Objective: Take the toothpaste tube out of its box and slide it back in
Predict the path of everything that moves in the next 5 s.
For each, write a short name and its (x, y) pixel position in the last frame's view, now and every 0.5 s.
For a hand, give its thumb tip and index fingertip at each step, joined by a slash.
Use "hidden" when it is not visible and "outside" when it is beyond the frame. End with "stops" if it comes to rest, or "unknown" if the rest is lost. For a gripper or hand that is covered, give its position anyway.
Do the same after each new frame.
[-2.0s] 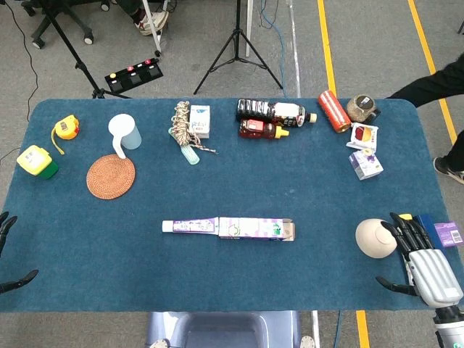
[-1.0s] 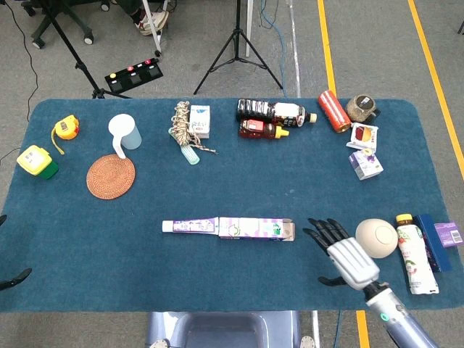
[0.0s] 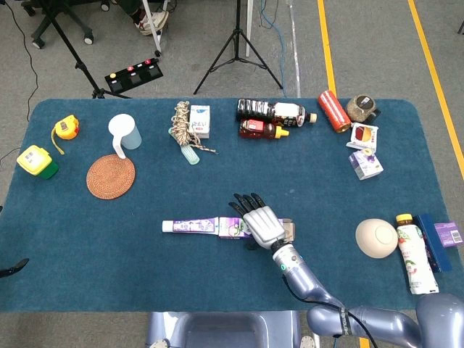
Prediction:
purple toothpaste box: (257, 228) (257, 220) (277, 202) (285, 194) (285, 194) (285, 194) (260, 199) (243, 203) (240, 204) (241, 204) (244, 205)
left robot hand: (28, 259)/(2, 207) (27, 255)/(0, 204) (27, 255)/(0, 204) (28, 256)/(1, 204) (28, 257)/(2, 205) (30, 258)/(3, 205) (33, 261)/(10, 208) stops
right robot hand: (245, 245)/(229, 203) (240, 226)/(226, 186) (268, 195)/(261, 155) (284, 181)/(281, 138) (324, 189)/(318, 148) (322, 204)/(312, 165) (279, 210)/(270, 178) (255, 209)/(244, 172) (239, 196)/(228, 155) (233, 188)/(220, 150) (235, 185)/(223, 147)

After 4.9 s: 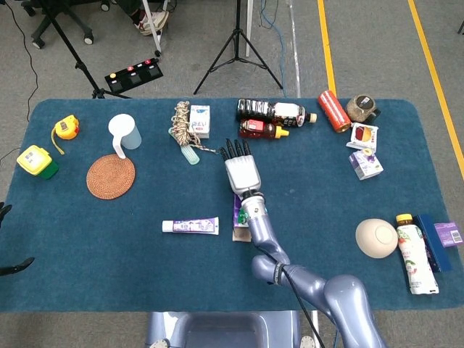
purple toothpaste box: (243, 204) (253, 205) (257, 204) (257, 204) (257, 204) (257, 204) (261, 203) (278, 195) (304, 191) (317, 191) (325, 190)
left robot hand: (34, 257)/(12, 205) (37, 260)/(15, 207) (40, 263)/(20, 210) (41, 263)/(21, 210) (42, 263)/(22, 210) (42, 262)/(23, 210) (44, 262)/(26, 209) (51, 259)/(36, 206) (68, 254)/(62, 201) (112, 245)/(121, 198) (151, 240)/(169, 200)
right robot hand: (233, 186)/(220, 149) (254, 180)/(245, 141) (281, 178)/(274, 139) (277, 187)/(266, 155) (267, 205)/(253, 186) (264, 210)/(248, 190) (271, 209)/(256, 187) (287, 206)/(277, 178) (311, 203)/(304, 175) (322, 204)/(318, 175) (329, 203)/(325, 174)

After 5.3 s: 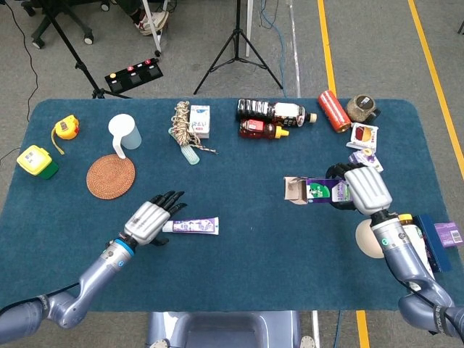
purple and white toothpaste tube: (191, 226) (191, 225) (191, 225) (191, 225) (195, 224) (204, 225) (207, 225) (208, 226) (206, 223) (202, 219) (202, 219)
purple toothpaste box: (326, 190) (328, 190) (327, 191) (328, 190) (335, 188) (340, 186) stops
left robot hand: (168, 240)/(186, 204) (179, 233)/(188, 211) (167, 224)/(172, 204) (156, 224)/(168, 190) (172, 221)/(189, 182) (196, 217)/(215, 179) (210, 224)/(229, 185) (214, 232)/(232, 194) (209, 234)/(227, 197) (199, 231)/(218, 195) (196, 230)/(215, 196)
right robot hand: (331, 202)/(326, 174) (332, 202)/(329, 174) (331, 204)/(327, 175) (332, 204)/(329, 175) (338, 201)/(336, 172) (342, 199)/(340, 171) stops

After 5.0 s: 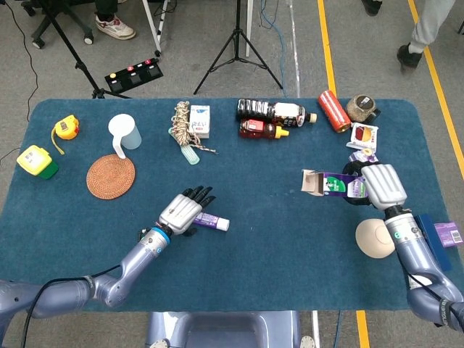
purple and white toothpaste tube: (202, 219) (202, 219) (198, 217) (193, 211) (194, 200) (204, 197) (210, 196) (213, 194) (211, 194) (215, 195) (221, 196)
purple toothpaste box: (343, 185) (343, 185) (343, 186) (334, 193) (304, 208) (275, 203) (268, 200) (267, 199) (271, 195) (270, 196) (267, 196)
left robot hand: (196, 230)/(215, 196) (199, 226)/(211, 204) (196, 225)/(207, 205) (191, 219)/(202, 198) (191, 208)/(201, 185) (201, 206)/(213, 181) (207, 204)/(220, 180) (210, 202)/(225, 178) (208, 202)/(222, 178) (213, 203)/(227, 180) (220, 205)/(233, 181)
right robot hand: (345, 198)/(344, 170) (345, 198)/(344, 170) (345, 199)/(344, 171) (338, 206)/(335, 179) (312, 219)/(305, 192) (283, 215)/(279, 187) (277, 212)/(273, 184) (276, 211)/(273, 182) (280, 207)/(277, 178) (278, 208)/(276, 179) (275, 209)/(273, 180)

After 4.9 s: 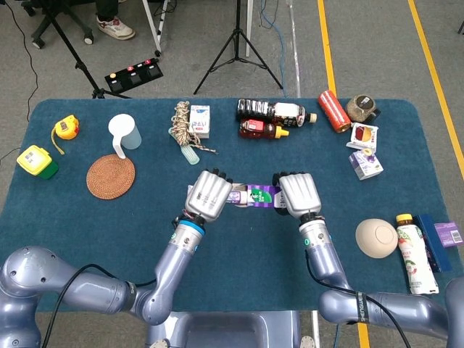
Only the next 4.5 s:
purple and white toothpaste tube: (220, 196) (225, 196) (235, 194) (244, 194) hidden hidden hidden hidden hidden hidden
purple toothpaste box: (268, 196) (263, 197) (268, 195) (272, 194) (274, 187) (283, 180) (293, 191) (289, 208) (281, 212) (279, 215)
left robot hand: (218, 204)/(232, 181) (227, 207)/(239, 181) (245, 204)/(248, 158) (260, 202)/(277, 165) (257, 194)/(274, 156) (184, 176)/(192, 120) (107, 197)/(102, 139) (55, 227)/(38, 172) (49, 240)/(31, 186) (45, 247)/(24, 193)
right robot hand: (276, 209)/(274, 180) (271, 210)/(270, 181) (274, 209)/(273, 180) (276, 207)/(276, 178) (278, 201)/(280, 172) (283, 193)/(285, 165) (299, 203)/(296, 175) (297, 218)/(291, 192) (293, 222)/(281, 188) (292, 228)/(280, 183)

